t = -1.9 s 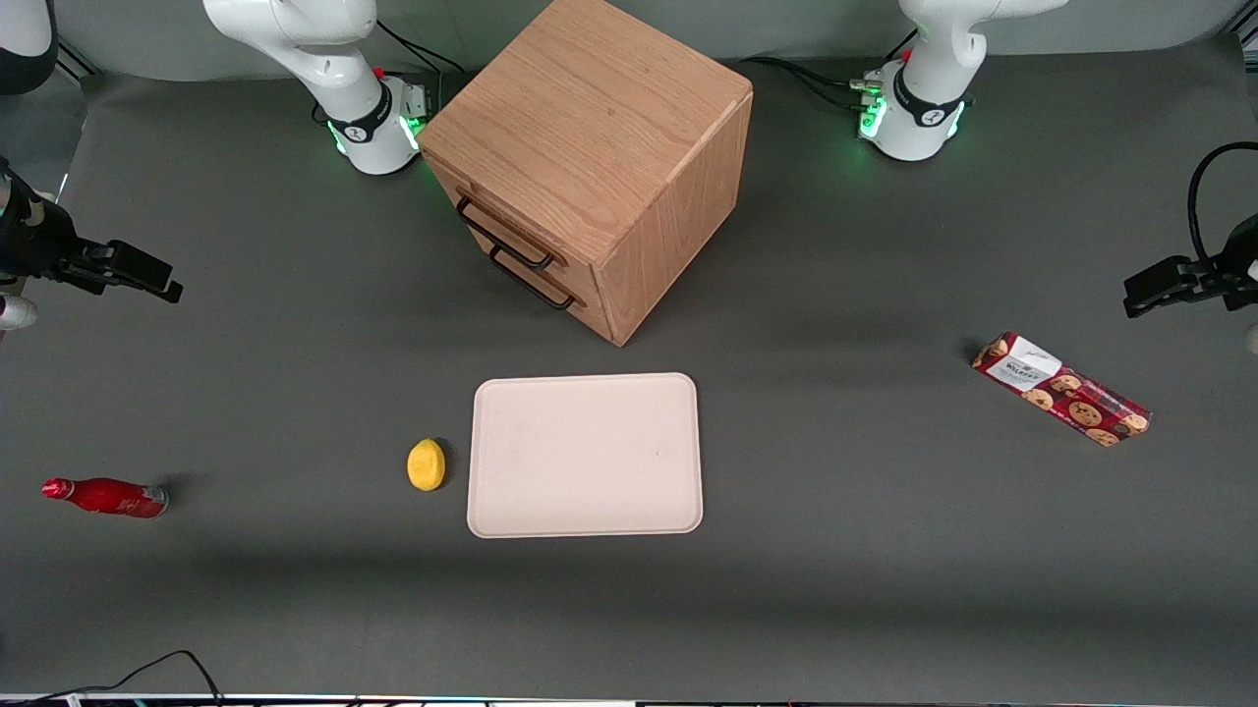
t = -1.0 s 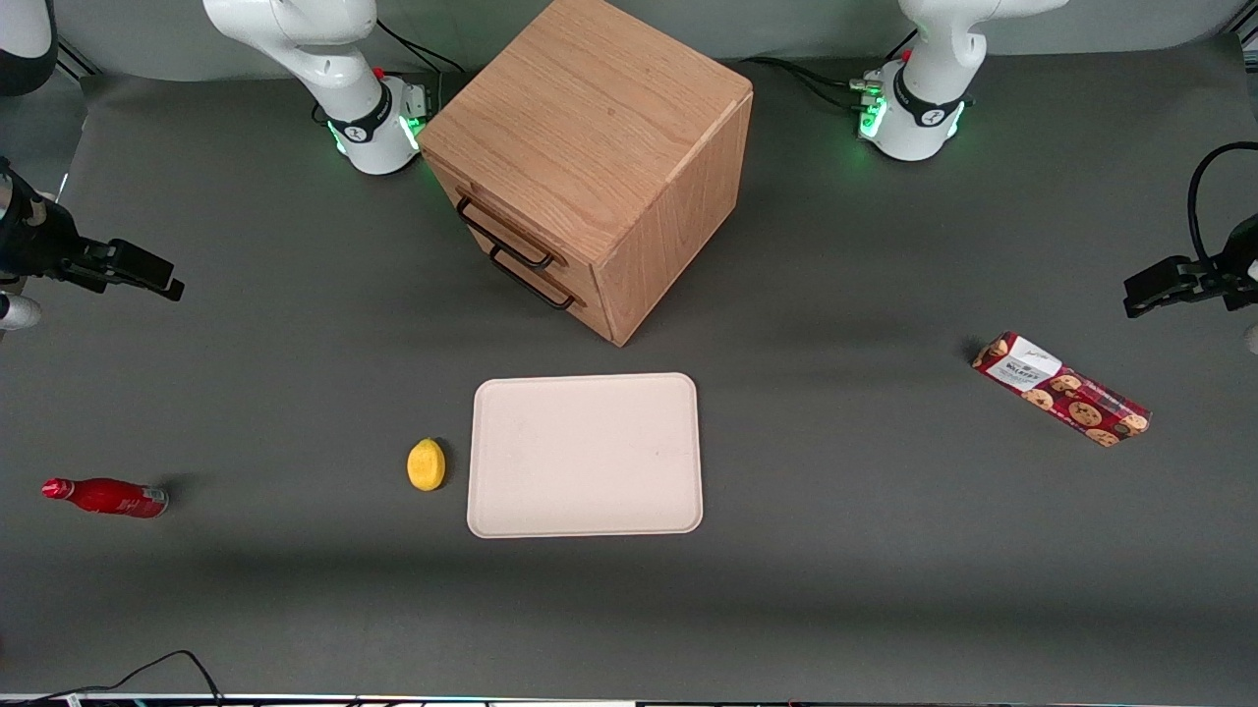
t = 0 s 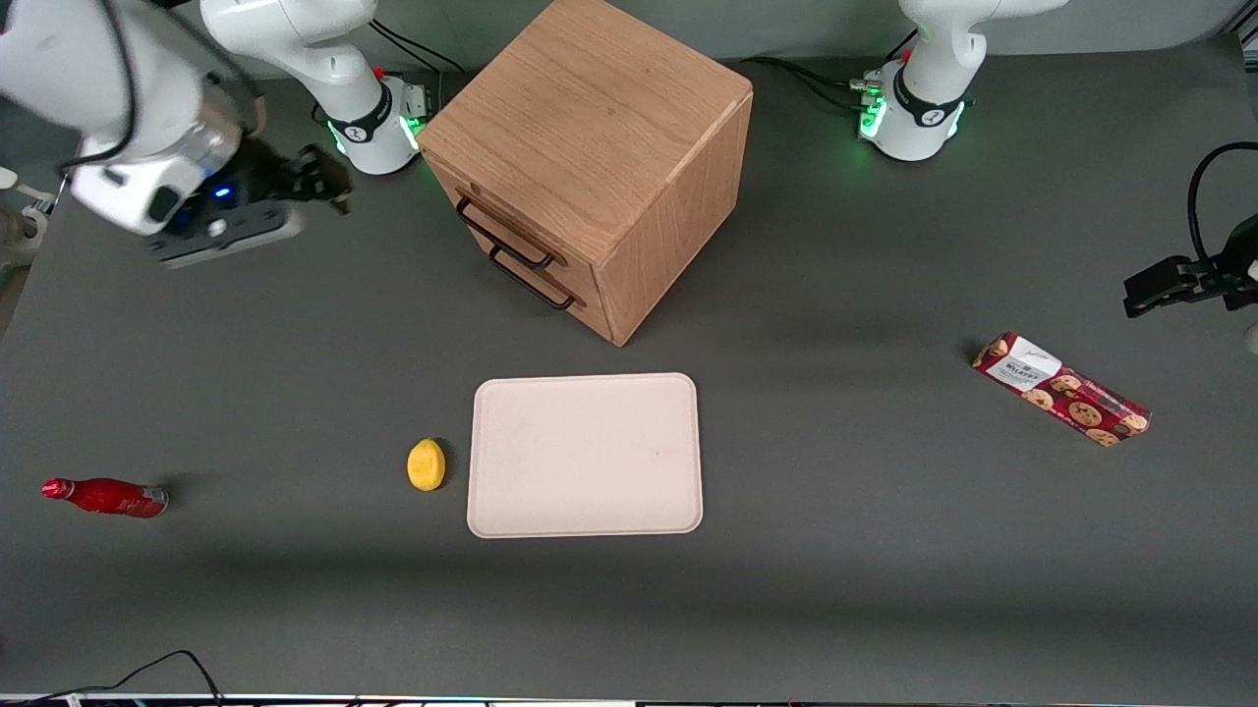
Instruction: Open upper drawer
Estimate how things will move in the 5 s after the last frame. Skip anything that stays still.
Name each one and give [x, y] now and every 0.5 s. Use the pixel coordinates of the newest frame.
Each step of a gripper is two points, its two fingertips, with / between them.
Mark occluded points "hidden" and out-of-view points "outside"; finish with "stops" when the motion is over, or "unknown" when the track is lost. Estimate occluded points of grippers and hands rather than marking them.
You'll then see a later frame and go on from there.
gripper: [269, 228]/[344, 207] [358, 195]/[424, 156] [385, 208]/[444, 164] [410, 237]/[463, 193] [438, 265]/[484, 221] [450, 264]/[494, 222] [466, 267]/[508, 226] [468, 268]/[509, 227] [472, 274]/[511, 233] [475, 282]/[510, 236] [468, 293]/[501, 246]

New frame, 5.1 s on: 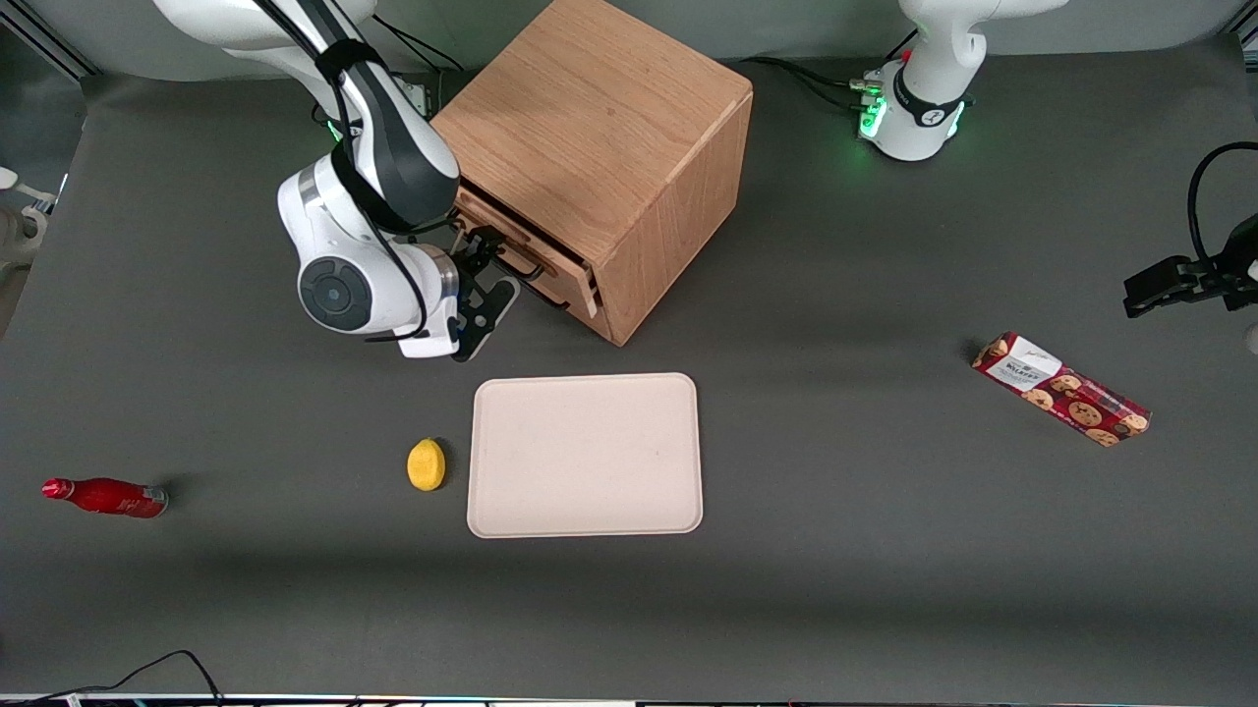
wooden upper drawer with black handle: [570, 181] [558, 195] [544, 209] [531, 222] [518, 236] [501, 254] [491, 264] [478, 277] [471, 284] stops
gripper: [466, 296]/[498, 250] [457, 313]/[489, 266] [443, 329]/[474, 282] [427, 349]/[457, 301] [415, 361]/[446, 313] [400, 378]/[430, 331] [385, 393]/[414, 344] [370, 408]/[398, 359] [364, 417]/[392, 367] [350, 406]/[381, 355] [304, 328]/[361, 298]

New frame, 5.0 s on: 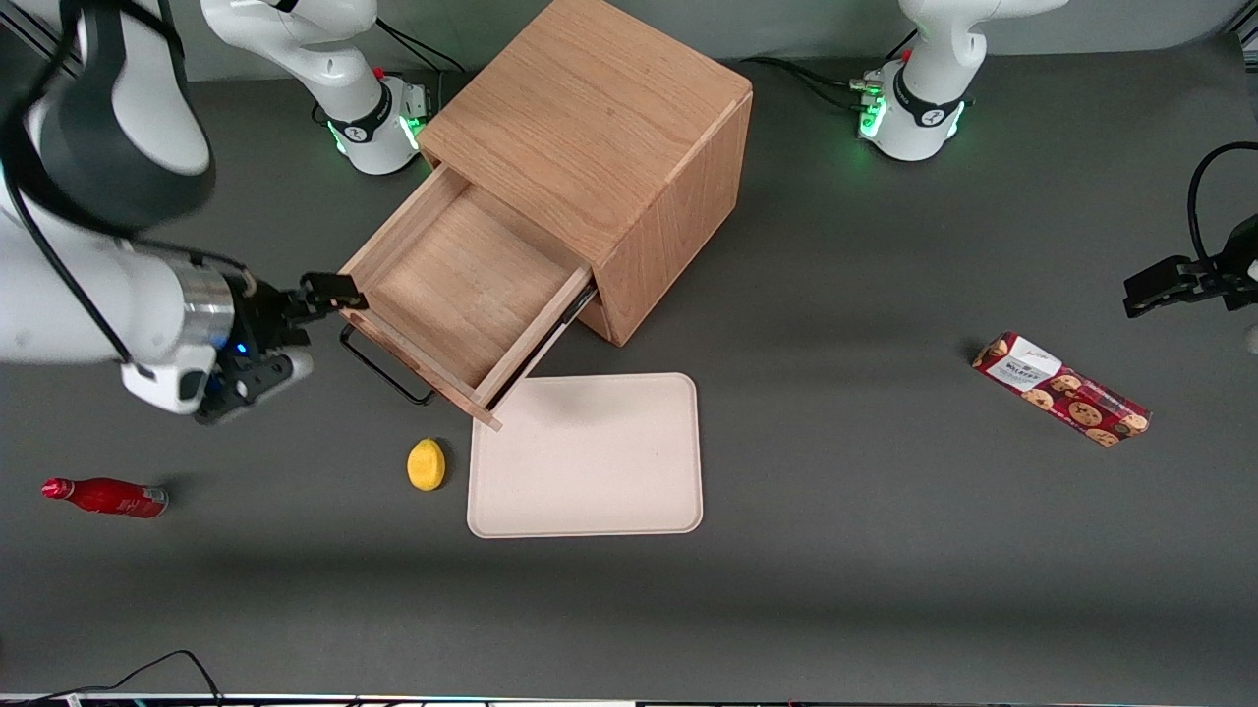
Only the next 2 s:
gripper: [309, 336]/[363, 303] [257, 252]/[328, 248] [164, 245]/[232, 251] [139, 267]/[209, 277] unknown

